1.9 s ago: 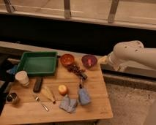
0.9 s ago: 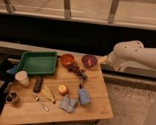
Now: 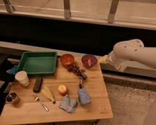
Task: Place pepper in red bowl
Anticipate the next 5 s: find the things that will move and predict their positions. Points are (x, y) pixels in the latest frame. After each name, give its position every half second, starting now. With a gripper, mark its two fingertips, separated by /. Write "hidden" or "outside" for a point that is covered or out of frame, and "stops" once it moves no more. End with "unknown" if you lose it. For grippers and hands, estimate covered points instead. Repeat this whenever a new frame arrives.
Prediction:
robot's right gripper: (102, 61)/(119, 68) (95, 58)/(111, 63) (91, 59)/(107, 62) (90, 61)/(105, 65) (88, 60)/(101, 66) (88, 56)/(99, 63) (86, 56)/(97, 62) (83, 56)/(94, 60) (83, 54)/(95, 58) (83, 55)/(96, 59) (83, 56)/(95, 60)

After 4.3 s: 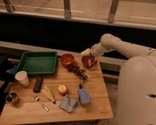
robot's right gripper: (83, 55)/(96, 59) (83, 55)/(96, 59) (82, 57)/(94, 62) (82, 58)/(93, 63) (82, 59)/(93, 64) (84, 60)/(89, 63) (85, 61)/(88, 62) (82, 59)/(90, 62) (83, 56)/(87, 58) (83, 58)/(88, 59) (85, 58)/(96, 62)

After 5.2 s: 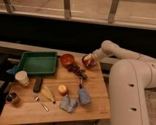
small red pepper: (89, 62) (90, 63) (91, 63) (91, 63) (91, 62) (91, 61) (91, 59) (89, 54) (84, 51) (74, 50) (67, 51)
purple bowl: (89, 61) (92, 62) (92, 61) (93, 61) (94, 61) (94, 61) stops
robot's right gripper: (86, 58)/(97, 63) (86, 60)/(97, 66) (83, 61)/(94, 66) (82, 59)/(92, 64) (83, 58)/(94, 64) (86, 60)/(93, 64) (90, 60)/(90, 60) (89, 57)/(90, 57) (85, 54)/(86, 54) (73, 55)/(74, 55) (67, 58)/(68, 58)

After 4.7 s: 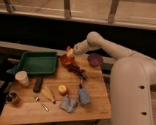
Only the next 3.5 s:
small red pepper: (68, 50) (67, 51) (65, 53) (64, 55) (65, 59) (66, 61) stops
robot's right gripper: (70, 55)/(71, 56) (66, 59)/(67, 59) (66, 59)/(67, 59) (66, 59)/(67, 60) (65, 64)/(66, 64) (67, 67)/(69, 67) (63, 65)/(72, 67) (63, 62)/(74, 64)

